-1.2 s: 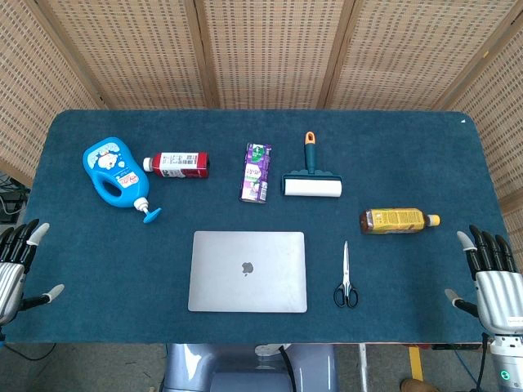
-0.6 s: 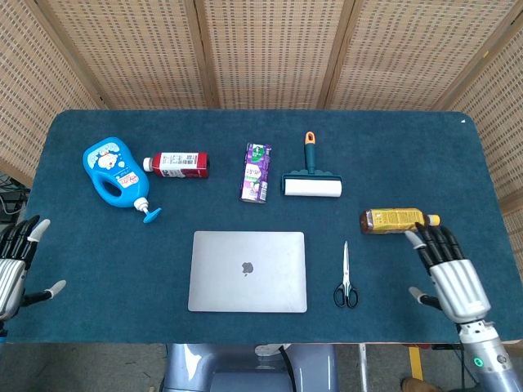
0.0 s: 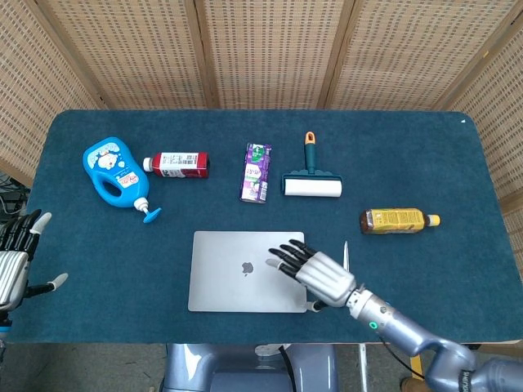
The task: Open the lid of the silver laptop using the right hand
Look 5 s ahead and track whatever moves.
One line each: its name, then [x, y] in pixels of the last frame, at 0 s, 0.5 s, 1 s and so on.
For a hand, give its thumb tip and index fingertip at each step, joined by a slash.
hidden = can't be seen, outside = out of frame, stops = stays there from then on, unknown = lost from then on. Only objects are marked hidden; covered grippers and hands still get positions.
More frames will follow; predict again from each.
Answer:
silver laptop: [248, 271] [248, 271] [248, 271] [248, 271] [247, 259] [250, 244] [253, 236] [255, 233] stops
left robot hand: [67, 275]/[50, 214] [62, 273]/[43, 212] [61, 272]/[42, 211] [61, 272]/[41, 211] [64, 273]/[46, 212] [85, 263]/[87, 217] [125, 262]/[141, 241] [163, 269]/[182, 263] [188, 271]/[205, 263] [196, 269]/[212, 260] [198, 269]/[214, 262]
right robot hand: [306, 305]/[267, 261] [260, 319]/[224, 287] [246, 317]/[214, 290] [242, 315]/[213, 292] [233, 296]/[212, 278] [237, 272]/[218, 254] [244, 258]/[224, 236] [247, 253]/[227, 228] [248, 249]/[229, 224] [249, 243]/[229, 216] [254, 216]/[237, 187]

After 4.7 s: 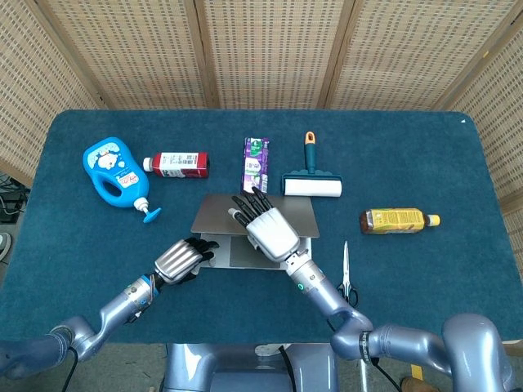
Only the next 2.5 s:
silver laptop: [256, 231] [257, 229] [257, 216] stops
right robot hand: [249, 238]/[230, 211] [257, 201]/[243, 171] [268, 171]/[261, 144] [277, 162]/[268, 130] [279, 162]/[269, 128] [272, 173]/[258, 137]

